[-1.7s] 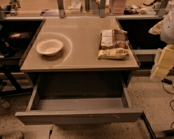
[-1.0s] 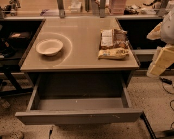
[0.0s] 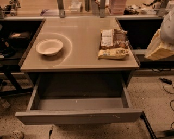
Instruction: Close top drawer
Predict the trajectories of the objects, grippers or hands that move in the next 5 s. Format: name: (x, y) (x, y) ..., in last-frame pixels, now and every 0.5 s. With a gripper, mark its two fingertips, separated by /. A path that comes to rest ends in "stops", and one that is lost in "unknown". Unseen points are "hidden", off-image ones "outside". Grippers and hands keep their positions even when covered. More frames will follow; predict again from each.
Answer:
robot gripper with yellow fingers: (145, 54)/(145, 57) (152, 70)/(153, 74) (154, 88)/(155, 92) (153, 101)/(154, 106) (148, 112)/(149, 116) (133, 124)/(135, 128) (122, 128)/(123, 132) (113, 126)/(114, 130) (110, 123)/(111, 129) (108, 120)/(109, 128) (107, 117)/(108, 128)

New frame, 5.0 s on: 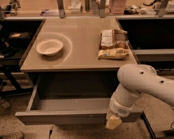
gray drawer: (79, 100) (79, 96) (79, 93) (79, 91) (79, 91) (79, 91) (79, 91) (79, 90) (79, 87) stops
robot gripper with yellow fingers: (107, 117)/(108, 128) (107, 115)/(108, 129) (107, 112)/(108, 130) (107, 110)/(108, 128) (105, 109)/(106, 120) (103, 107)/(104, 112) (102, 107)/(103, 110) (103, 103)/(104, 113) (105, 92)/(106, 124) (104, 94)/(105, 122) (103, 101)/(104, 116)

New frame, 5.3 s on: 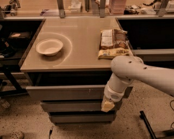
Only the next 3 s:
robot gripper with yellow fingers: (102, 107)/(103, 111) (102, 104)/(103, 107) (101, 102)/(102, 104) (101, 100)/(102, 103) (100, 98)/(101, 101) (102, 92)/(102, 107) (103, 86)/(103, 113)

